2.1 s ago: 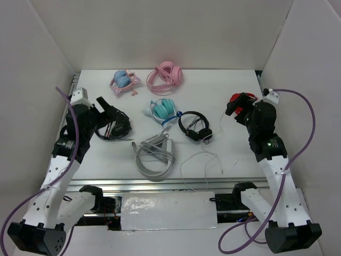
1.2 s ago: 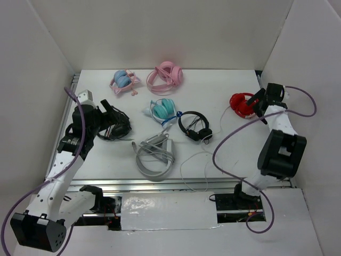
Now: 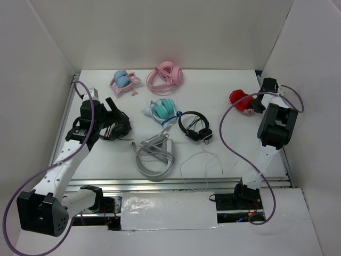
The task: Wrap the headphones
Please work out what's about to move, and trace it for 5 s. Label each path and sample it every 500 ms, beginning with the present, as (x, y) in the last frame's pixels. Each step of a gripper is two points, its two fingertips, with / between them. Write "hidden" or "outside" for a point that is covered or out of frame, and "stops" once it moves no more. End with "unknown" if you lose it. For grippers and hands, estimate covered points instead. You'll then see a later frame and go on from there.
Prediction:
red headphones with white cable: (242, 101) (236, 100) (203, 119) (182, 130) (177, 133) (171, 137) (165, 135) (162, 123) (166, 85) (164, 56) (164, 73)
robot's left gripper: (104, 118)/(120, 112) (107, 115)/(123, 110) (132, 108)/(146, 110) (153, 118)/(164, 126) (154, 123)/(162, 127) (154, 123)/(160, 126) (152, 121)/(155, 123) (145, 116)/(149, 117) (149, 78)/(153, 79) (145, 42)/(149, 43) (149, 53)/(152, 54)
robot's right gripper: (254, 110)/(256, 111) (252, 99)/(252, 99) (211, 94)/(211, 94) (179, 109)/(179, 109) (173, 117)/(173, 117) (169, 118)/(169, 118) (163, 116)/(164, 115) (160, 115)/(169, 95) (192, 113)/(209, 100) (189, 125)/(202, 116) (191, 107)/(191, 107)

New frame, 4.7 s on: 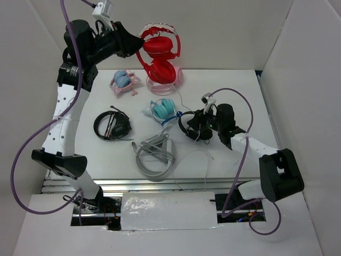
red headphones with white cable: (159, 53) (168, 92) (173, 114) (179, 128) (184, 130) (183, 113) (174, 94) (172, 85) (175, 80) (174, 76) (167, 73)
robot's left gripper: (143, 41)/(147, 41) (155, 75)/(157, 78) (161, 109)/(164, 111) (167, 113)/(169, 116) (172, 122)/(174, 124) (170, 105)/(173, 106) (160, 93)/(164, 93) (155, 84)/(158, 83) (161, 80)/(163, 79) (160, 68)/(162, 68) (157, 68)/(159, 68)
robot's right gripper: (187, 122)/(192, 119) (207, 82)/(207, 82) (224, 75)/(224, 75) (220, 81)/(220, 81) (202, 75)/(202, 75) (189, 82)/(189, 82) (173, 115)/(173, 115) (179, 137)/(179, 137) (186, 136)/(188, 135) (182, 127)/(189, 123) (195, 119)/(195, 119)

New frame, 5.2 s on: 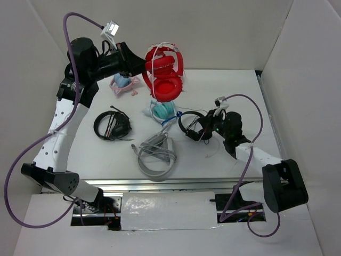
red headphones with white cable: (164, 71) (170, 112) (178, 138) (174, 126) (174, 102) (167, 76) (168, 69) (163, 67) (160, 69) (164, 70) (167, 68)
robot's left gripper: (152, 65)/(154, 65) (160, 100)/(161, 101) (168, 124)/(170, 126) (160, 115)/(163, 117) (157, 95)/(160, 95) (148, 74)/(152, 73) (149, 70)/(152, 69) (143, 65)/(146, 64) (142, 68)/(144, 67) (147, 71)/(150, 70) (151, 68)/(154, 67)
robot's right gripper: (198, 119)/(198, 119) (213, 87)/(213, 87) (207, 80)/(207, 80) (193, 85)/(193, 85) (180, 95)/(180, 95) (177, 109)/(177, 109) (169, 112)/(169, 111) (177, 111)/(177, 111) (183, 119)/(183, 119) (170, 117)/(170, 117) (165, 115)/(172, 108)

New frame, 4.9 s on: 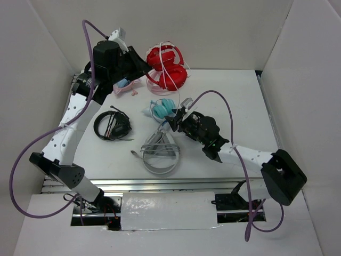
red headphones with white cable: (166, 67) (170, 72) (174, 99) (179, 125) (173, 123) (166, 112) (162, 106) (160, 102) (160, 99) (162, 98) (164, 104)
robot's left gripper: (149, 68)/(152, 67) (156, 71)/(158, 70) (162, 89)/(164, 89) (173, 118)/(175, 119) (158, 112)/(161, 114) (147, 104)/(150, 104) (141, 102)/(143, 101) (142, 100)/(145, 100) (142, 100)/(145, 99) (144, 94)/(147, 94) (148, 96)/(151, 96)
robot's right gripper: (165, 115)/(172, 109) (168, 110)/(175, 105) (183, 99)/(183, 99) (185, 90)/(185, 90) (185, 90)/(185, 90) (183, 103)/(183, 103) (175, 105)/(175, 105) (168, 116)/(168, 116) (165, 120)/(170, 118) (169, 123)/(182, 115) (178, 110)/(195, 101)

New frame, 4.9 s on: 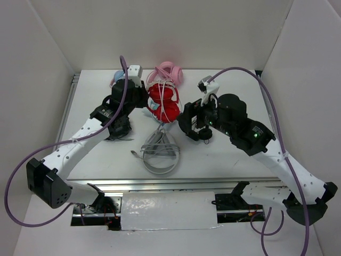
red headphones with white cable: (163, 101) (168, 112) (168, 113) (169, 115) (175, 112) (197, 103) (214, 103) (221, 100) (222, 102) stops
robot's left gripper: (146, 94)/(149, 95) (152, 99)/(155, 100) (154, 100)/(156, 101) (154, 102)/(157, 103) (153, 99)/(161, 102) (139, 89)/(158, 92) (127, 95)/(144, 96) (127, 94)/(144, 94) (127, 95)/(144, 95) (127, 96)/(144, 96) (116, 103)/(133, 101)
robot's right gripper: (177, 116)/(192, 107) (170, 91)/(187, 83) (166, 93)/(181, 86) (168, 102)/(175, 99) (172, 101)/(176, 99) (209, 87)/(213, 87) (223, 97)/(226, 99) (230, 95)/(232, 97) (233, 94)/(237, 99) (235, 95)/(243, 105) (241, 90)/(253, 100)

